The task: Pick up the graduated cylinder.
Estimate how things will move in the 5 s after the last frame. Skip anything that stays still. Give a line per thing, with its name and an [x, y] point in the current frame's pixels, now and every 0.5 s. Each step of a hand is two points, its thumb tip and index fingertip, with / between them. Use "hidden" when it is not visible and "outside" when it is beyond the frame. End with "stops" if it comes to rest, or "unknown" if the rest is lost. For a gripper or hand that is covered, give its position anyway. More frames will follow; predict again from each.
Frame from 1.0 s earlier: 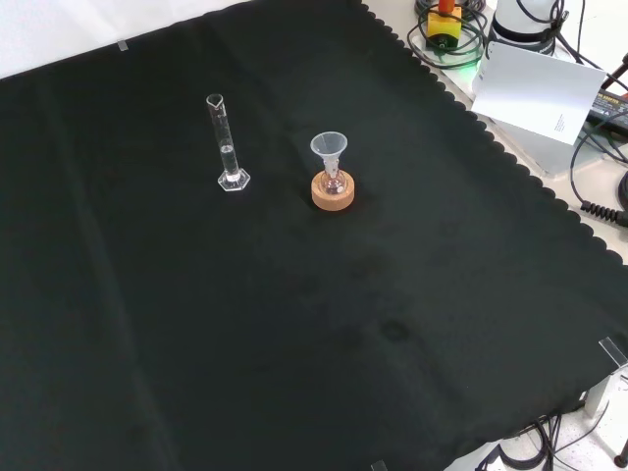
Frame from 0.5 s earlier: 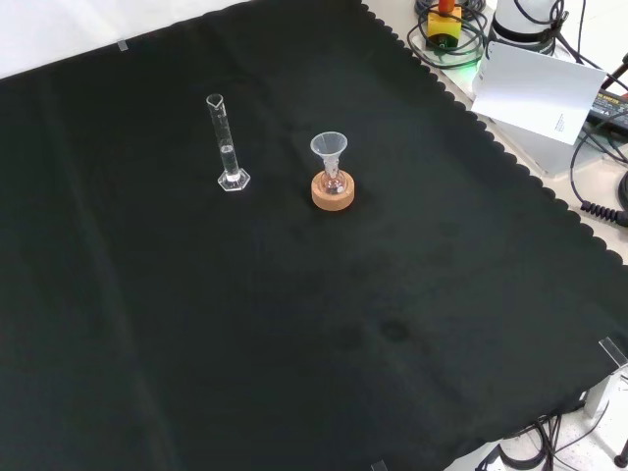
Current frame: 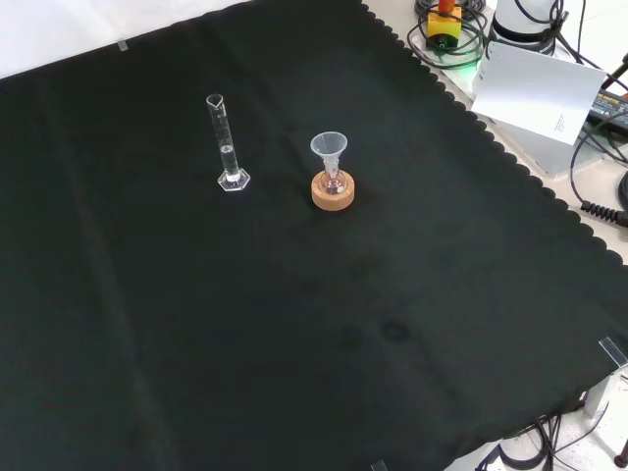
white and black robot hand: outside outside [255, 19]/[196, 4] [243, 41]/[183, 29] [236, 54]/[176, 41] [239, 73]/[181, 62] [247, 93]/[188, 81] [250, 104]/[191, 94] [247, 114]/[189, 107] [243, 123]/[186, 118] [242, 130]/[187, 129]

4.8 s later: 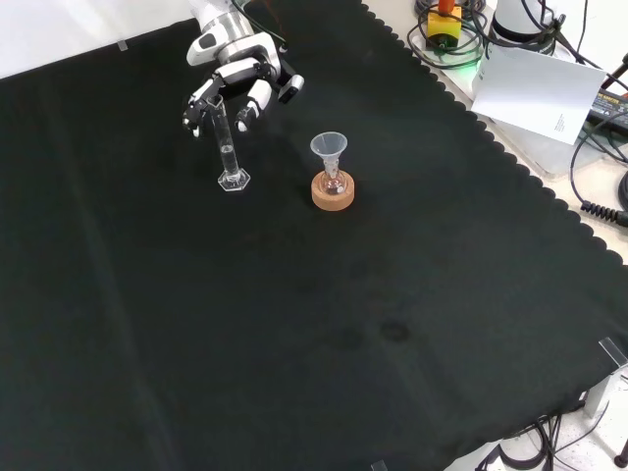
white and black robot hand: [241, 127]/[186, 125] [243, 135]/[188, 135] [239, 137]/[190, 140] [239, 142]/[192, 146] [240, 147]/[195, 151] [239, 150]/[194, 154] [238, 149]/[197, 153] [238, 148]/[200, 153] [239, 152]/[204, 156] [239, 152]/[209, 156] [240, 147]/[212, 150]

